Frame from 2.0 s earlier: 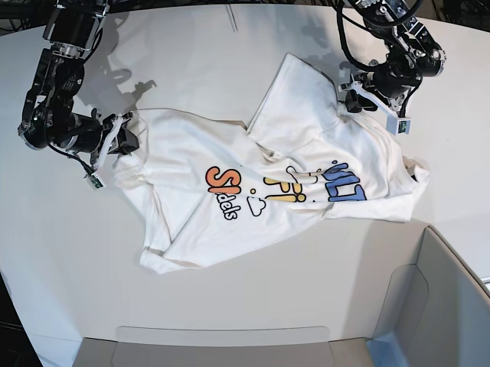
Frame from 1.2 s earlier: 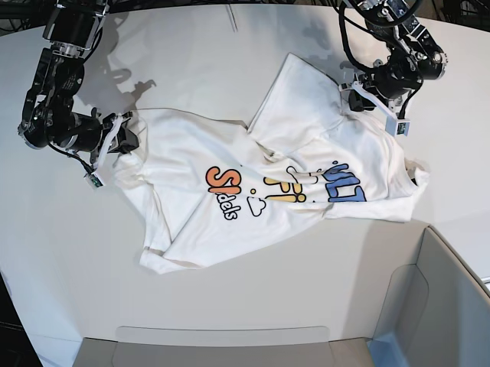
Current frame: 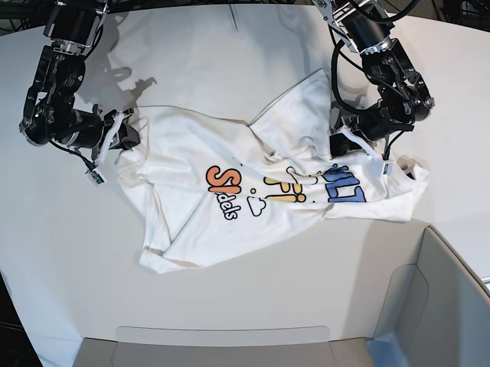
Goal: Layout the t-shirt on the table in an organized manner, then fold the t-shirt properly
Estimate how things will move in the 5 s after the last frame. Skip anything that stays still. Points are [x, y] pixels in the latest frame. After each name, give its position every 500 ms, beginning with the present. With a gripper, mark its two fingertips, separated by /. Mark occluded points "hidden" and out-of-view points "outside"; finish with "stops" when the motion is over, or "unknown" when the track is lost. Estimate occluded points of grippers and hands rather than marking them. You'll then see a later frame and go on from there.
white printed t-shirt: [264, 172] [278, 157] [279, 157] [279, 157] [279, 157] [279, 157] [280, 157] [284, 155] [297, 149] [295, 161] [290, 179]
robot's left gripper: [326, 124]/[325, 124] [419, 102]/[419, 102] [423, 95]/[422, 95] [453, 93]/[441, 97] [437, 97]/[422, 100] [423, 90]/[410, 93] [423, 86]/[411, 90] [395, 97]/[384, 98] [405, 82]/[403, 82] [447, 59]/[446, 59] [458, 109]/[457, 109]
robot's right gripper: [135, 143]/[133, 144] [134, 149]/[133, 149] [141, 152]/[140, 152] [141, 151]/[140, 152] [141, 151]/[140, 151] [142, 150]/[141, 150] [142, 147]/[141, 148] [147, 147]/[145, 148] [141, 146]/[140, 147] [153, 146]/[151, 146] [144, 182]/[142, 183]

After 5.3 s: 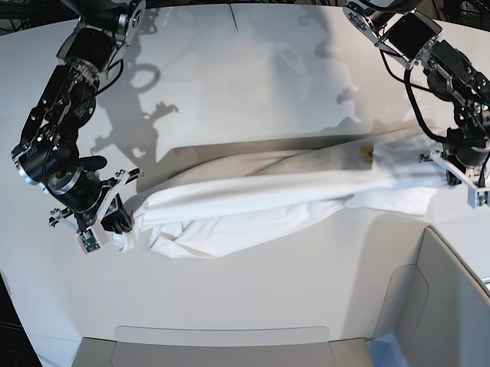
white printed t-shirt: [287, 189] [296, 247] [308, 298] [307, 294] [288, 227] [295, 203] [305, 183] [307, 187] [309, 190] [307, 200] [305, 205]
robot's left gripper: [451, 179]/[449, 179] [441, 297]/[440, 297] [434, 365]/[433, 365] outside [412, 154]/[411, 153] [426, 119]/[425, 119] [447, 95]/[446, 95] [451, 114]/[451, 114] [453, 129]/[453, 129] [458, 143]/[457, 143] [453, 179]/[452, 179]
robot's right gripper: [124, 232]/[122, 233] [133, 328]/[132, 328] outside outside [162, 196]/[161, 196] [168, 169]/[167, 170] [190, 144]/[189, 144] [183, 150]/[182, 151] [178, 160]/[177, 161] [169, 169]/[168, 169] [169, 173]/[168, 173]

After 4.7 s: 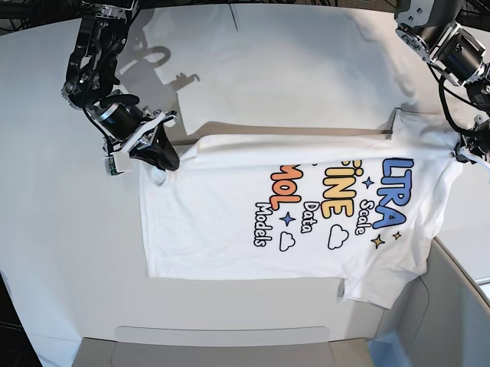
white printed t-shirt: [306, 203] [304, 206] [301, 217] [296, 218] [292, 219] stops
robot's left gripper: [457, 157]/[456, 157] [443, 173]/[442, 174] [453, 192]/[452, 192] [437, 199]/[436, 199] [430, 198]/[429, 198] [439, 204]/[429, 209] [463, 222]/[452, 224] [473, 164]/[460, 166] [470, 160]/[457, 162] [470, 161]/[457, 163] [468, 157]/[455, 159]
robot's right gripper: [169, 171]/[168, 171] [165, 179]/[164, 179] [154, 196]/[153, 196] [157, 199]/[156, 199] [143, 199]/[142, 199] [146, 209]/[136, 208] [137, 230]/[125, 231] [138, 185]/[128, 184] [97, 172]/[89, 166] [126, 188]/[120, 182] [136, 188]/[129, 180]

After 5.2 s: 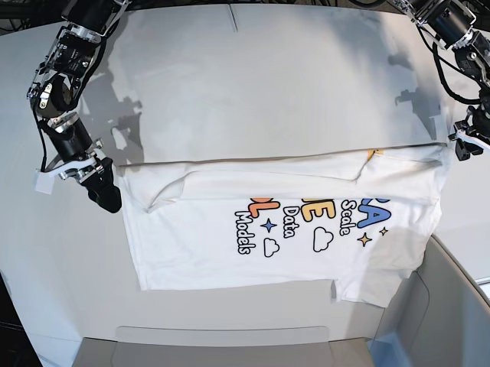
white printed t-shirt: [289, 219] [289, 219] [289, 219] [289, 219] [290, 219] [290, 219] [291, 219] [291, 219] [292, 219] [291, 218] [290, 206]
robot's left gripper: [467, 156]/[455, 158] [467, 155]/[454, 157] [467, 155]/[454, 158] [463, 154]/[451, 156] [464, 154]/[451, 156] [461, 154]/[449, 156] [459, 153]/[446, 156] [447, 158]/[437, 163] [451, 150]/[442, 155] [432, 164]/[423, 168] [426, 151]/[424, 152]
robot's right gripper: [112, 209]/[104, 202] [113, 199]/[103, 189] [113, 187]/[106, 172] [120, 190]/[113, 174] [134, 195]/[127, 180] [114, 186]/[107, 171] [121, 191]/[114, 176] [135, 190]/[128, 176] [134, 185]/[127, 171] [136, 183]/[130, 173] [135, 161]/[134, 160]

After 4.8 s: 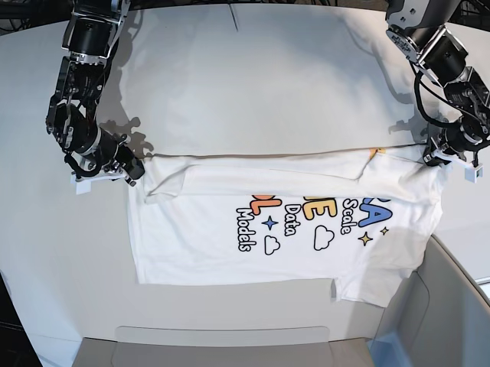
white printed t-shirt: [291, 217] [288, 190] [281, 168] [277, 154] [277, 144] [276, 134] [276, 132] stops
robot's left gripper: [428, 160]/[425, 161] [433, 128]/[430, 129] [431, 96]/[428, 96] [436, 77]/[427, 77] [432, 72]/[423, 72] [431, 62]/[422, 62] [435, 62]/[426, 61] [442, 64]/[424, 62] [455, 68]/[437, 65] [467, 105]/[449, 103] [445, 166]/[426, 163]
robot's right gripper: [136, 172]/[135, 171] [125, 140]/[124, 138] [108, 115]/[107, 113] [113, 94]/[113, 92] [123, 80]/[122, 79] [105, 77]/[104, 75] [105, 79]/[100, 71] [105, 82]/[99, 74] [108, 97]/[100, 90] [105, 130]/[98, 123] [102, 181]/[93, 175]

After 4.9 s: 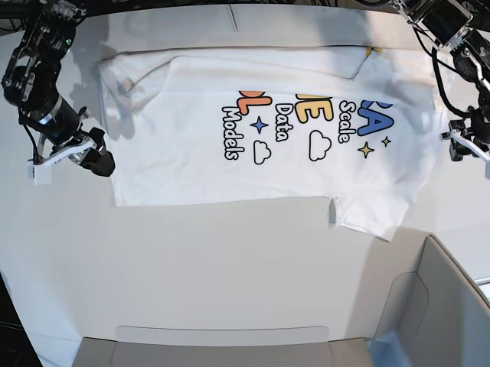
robot's left gripper: [463, 157]/[444, 156] [430, 177]/[411, 172] [428, 174]/[409, 169] [414, 173]/[395, 169] [416, 173]/[397, 169] [416, 173]/[397, 169] [419, 205]/[398, 200] [394, 220]/[374, 215] [395, 230]/[377, 230] [379, 224]/[361, 218] [369, 222]/[365, 221]
robot's right gripper: [106, 175]/[97, 170] [83, 192]/[75, 185] [100, 198]/[90, 194] [113, 191]/[102, 187] [104, 196]/[95, 190] [115, 200]/[107, 194] [135, 200]/[127, 195] [136, 197]/[128, 192] [136, 195]/[128, 191] [139, 191]/[130, 187] [136, 185]/[135, 184]

